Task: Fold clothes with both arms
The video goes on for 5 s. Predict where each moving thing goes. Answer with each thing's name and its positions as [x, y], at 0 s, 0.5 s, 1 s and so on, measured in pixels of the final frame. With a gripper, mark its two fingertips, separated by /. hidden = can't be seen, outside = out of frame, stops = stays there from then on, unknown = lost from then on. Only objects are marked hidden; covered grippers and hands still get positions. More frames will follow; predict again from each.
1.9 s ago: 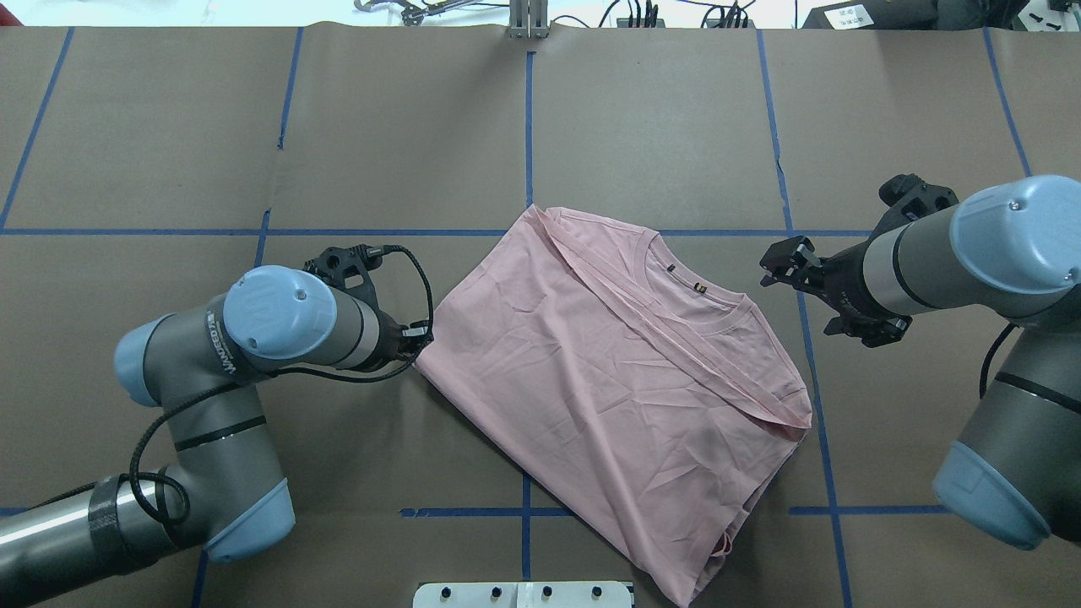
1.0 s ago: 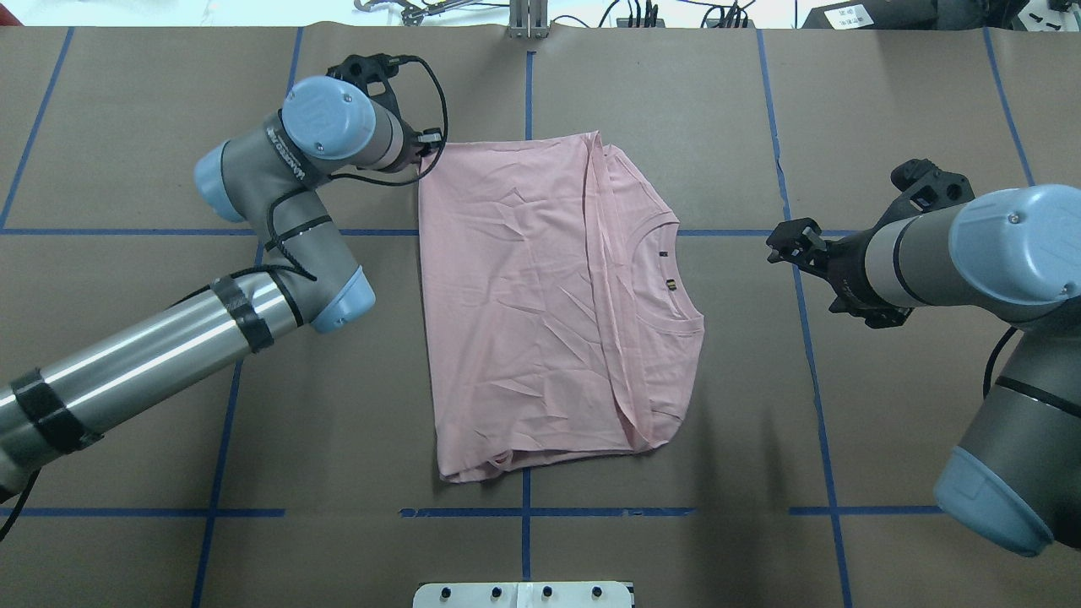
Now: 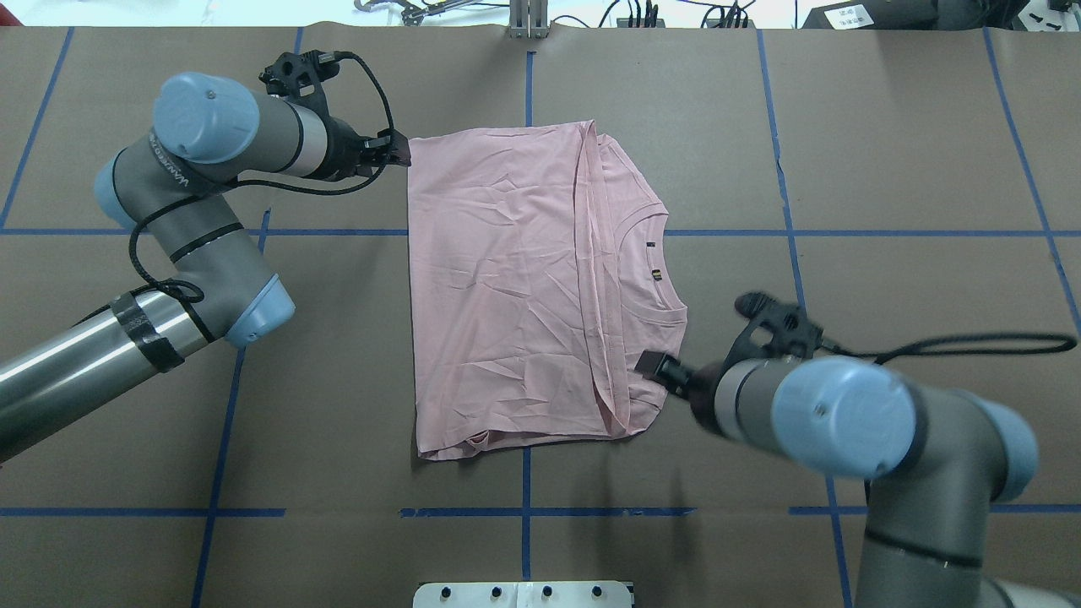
robot's left gripper: [375, 167]/[411, 158] [369, 176]/[404, 166] [369, 177]/[404, 166] [369, 176]/[404, 166] [369, 176]/[404, 165] [369, 177]/[404, 165] [368, 175]/[403, 164] [360, 179]/[395, 167] [363, 182]/[397, 169] [376, 248]/[411, 231] [403, 372]/[436, 352]
robot's right gripper: [652, 372]/[712, 407] [603, 429]/[655, 463] [615, 393]/[658, 427] [620, 396]/[661, 430] [619, 405]/[653, 434] [618, 414]/[651, 442] [619, 419]/[647, 443] [629, 433]/[630, 434] stops

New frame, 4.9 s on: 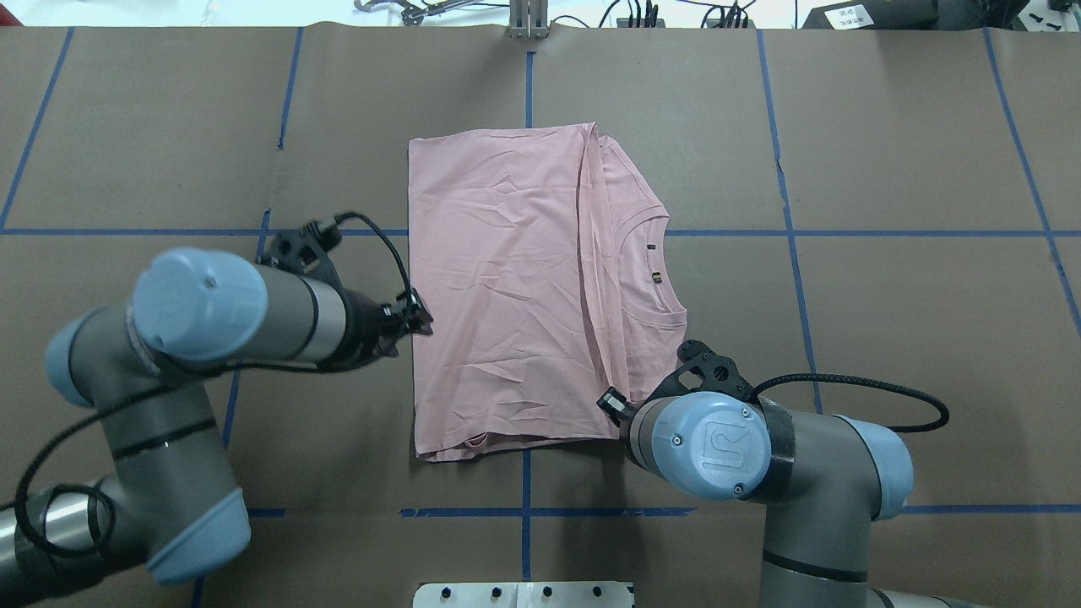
pink t-shirt: [537, 289] [537, 289] [537, 289] [537, 289] [545, 309] [546, 301] [548, 287] [541, 271] stops
robot's left gripper: [396, 345]/[429, 325] [412, 432]/[440, 415] [406, 457]/[433, 441] [423, 453]/[424, 452] [429, 456]/[430, 456] [415, 422]/[416, 421] [426, 282]/[426, 282] [428, 220]/[428, 220] [420, 180]/[422, 179] [366, 160]/[414, 149] [249, 135]/[306, 137]
robot's right gripper: [631, 429]/[631, 429] [630, 428]/[630, 429] [630, 426]/[630, 426] [629, 424]/[629, 425] [649, 444]/[649, 445] [655, 371]/[655, 371] [627, 237]/[628, 238] [611, 185]/[611, 185] [620, 171]/[621, 172] [636, 111]/[677, 138] [773, 68]/[828, 93]

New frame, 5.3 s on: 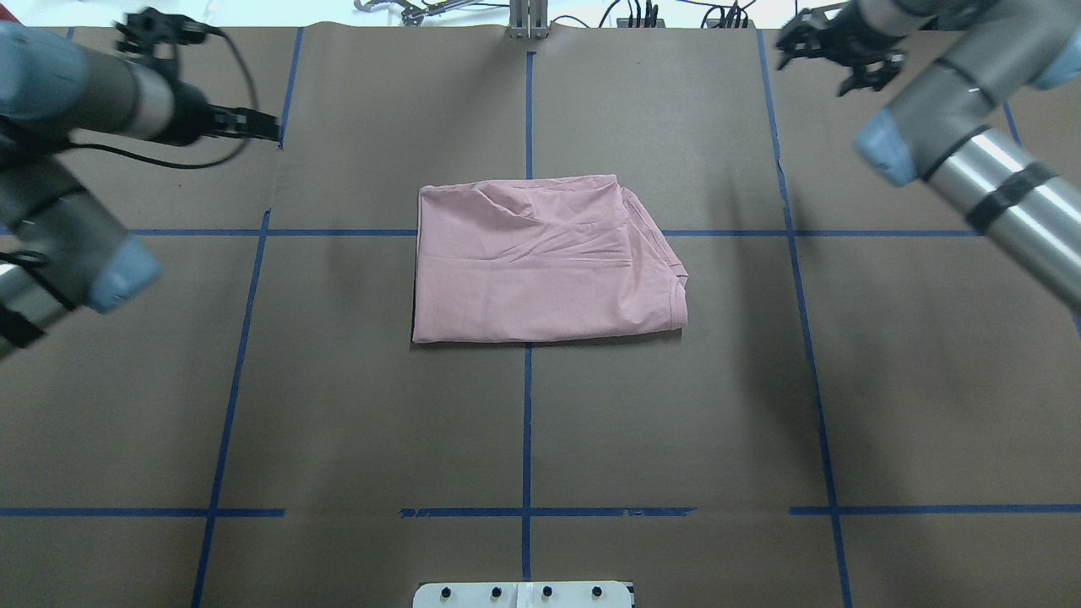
robot's left gripper: [93, 100]/[151, 115] outside outside outside outside outside outside outside outside outside outside
robot's right gripper: [930, 45]/[990, 61] outside outside outside outside outside outside stops

